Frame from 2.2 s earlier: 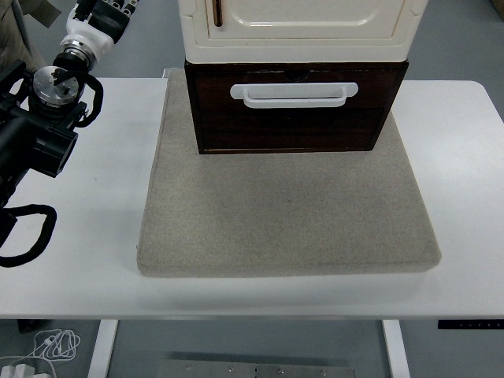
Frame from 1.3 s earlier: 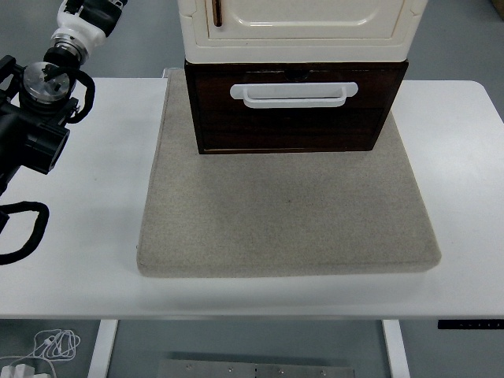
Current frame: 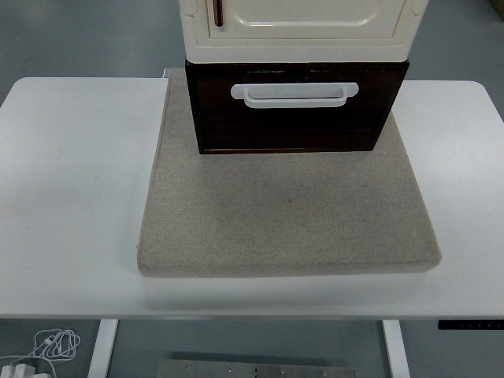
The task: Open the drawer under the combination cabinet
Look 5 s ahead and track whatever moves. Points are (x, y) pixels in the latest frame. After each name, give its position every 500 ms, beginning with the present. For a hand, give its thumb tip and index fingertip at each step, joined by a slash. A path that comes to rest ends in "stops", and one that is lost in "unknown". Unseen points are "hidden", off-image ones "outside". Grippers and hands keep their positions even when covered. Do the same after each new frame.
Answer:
black and white robot hand: outside outside outside outside (249, 123)/(326, 52) (237, 136)/(307, 76) (241, 135)/(305, 79) (272, 132)/(325, 82) (278, 133)/(323, 81) (278, 136)/(317, 83) (278, 145)/(315, 91)

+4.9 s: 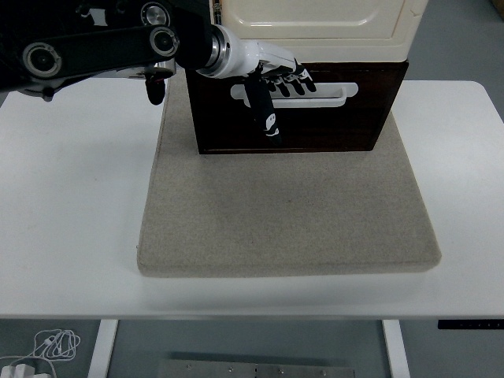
dark wooden drawer with white handle: (295, 91) (295, 91) (295, 91) (295, 91) (296, 92) (297, 95) (298, 98) (300, 102) stops
black and white robot hand: (277, 145)/(314, 91) (281, 146)/(317, 94) (282, 147)/(316, 95) (281, 148)/(315, 97) (281, 153)/(317, 101) (279, 157)/(318, 107) (279, 163)/(319, 114) (283, 169)/(326, 122) stops

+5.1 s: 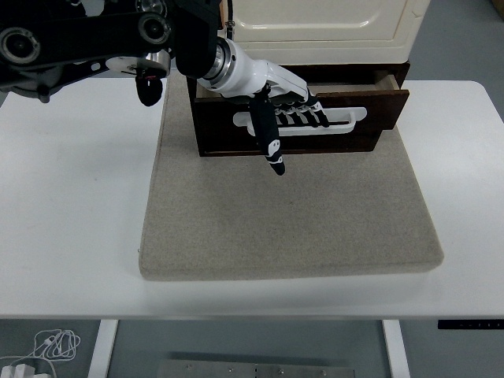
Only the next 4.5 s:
black and white robot hand: (281, 173)/(327, 126) (281, 178)/(329, 131) (279, 181)/(329, 135) (278, 184)/(330, 140) (308, 173)/(377, 121) outside outside outside outside (109, 3)/(125, 1)

